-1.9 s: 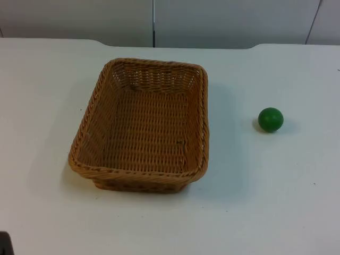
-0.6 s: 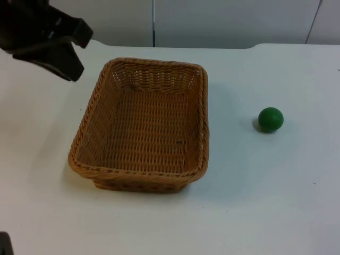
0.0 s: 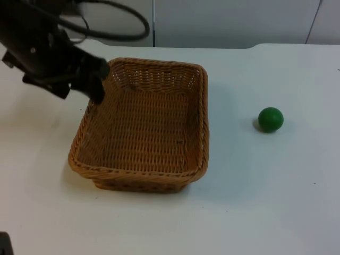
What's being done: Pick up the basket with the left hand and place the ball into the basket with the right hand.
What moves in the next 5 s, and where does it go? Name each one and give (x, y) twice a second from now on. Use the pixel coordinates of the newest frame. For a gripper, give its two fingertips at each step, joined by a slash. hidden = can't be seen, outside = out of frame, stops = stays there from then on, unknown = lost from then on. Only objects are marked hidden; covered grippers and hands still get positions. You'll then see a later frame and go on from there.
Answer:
brown wicker basket: (143, 126) (143, 126) (138, 123) (131, 80) (129, 70) (127, 70) stops
left gripper: (63, 98)/(98, 104) (74, 117)/(106, 122) (93, 112)/(102, 116) (81, 73)/(91, 76) (78, 63)/(88, 66) (77, 63)/(87, 66) stops

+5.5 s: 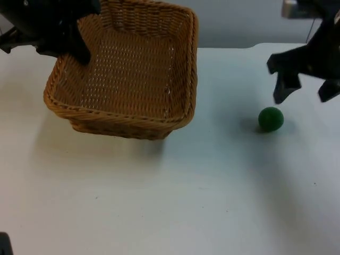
brown wicker basket: (126, 68) (126, 67) (126, 66) (125, 61) (124, 56) (124, 56) (124, 55) (123, 54) stops
green ball: (271, 120) (271, 120) (271, 120) (269, 120) (266, 120) (266, 75) hidden (148, 16) (147, 20) (145, 25) (142, 30)
left gripper: (75, 62)/(86, 64) (75, 61)/(86, 64) (75, 61)/(86, 63) (74, 57)/(84, 59) (73, 53)/(83, 54) (73, 52)/(83, 53) (73, 52)/(83, 53) (72, 51)/(83, 52) stops
right gripper: (277, 103)/(322, 101) (264, 112)/(307, 110) (254, 118)/(295, 117) (246, 125)/(285, 123) (246, 129)/(280, 127) (250, 86)/(280, 82) outside (132, 29)/(162, 24) (132, 31)/(161, 26) (130, 36)/(158, 30) (129, 41)/(156, 34)

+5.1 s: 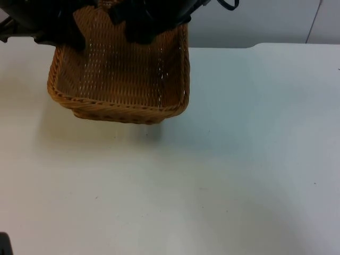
brown wicker basket: (123, 52) (122, 53) (122, 54) (125, 54) (139, 77) (152, 108) (153, 121) stops
green ball: (142, 31) (138, 74) (144, 101) (156, 98) (171, 117) (182, 143) (174, 162) (144, 159) (137, 158) (142, 159) (146, 160)
left gripper: (72, 49)/(82, 50) (72, 49)/(82, 50) (72, 49)/(82, 50) (74, 50)/(84, 51) (90, 74)/(100, 75) (104, 103)/(114, 104) (98, 111)/(122, 107) (89, 106)/(127, 93) (77, 71)/(110, 60) outside outside

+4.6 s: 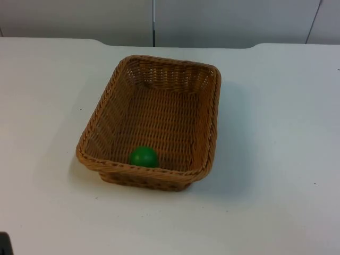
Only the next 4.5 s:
green ball: (143, 159) (148, 160) (151, 161) stops

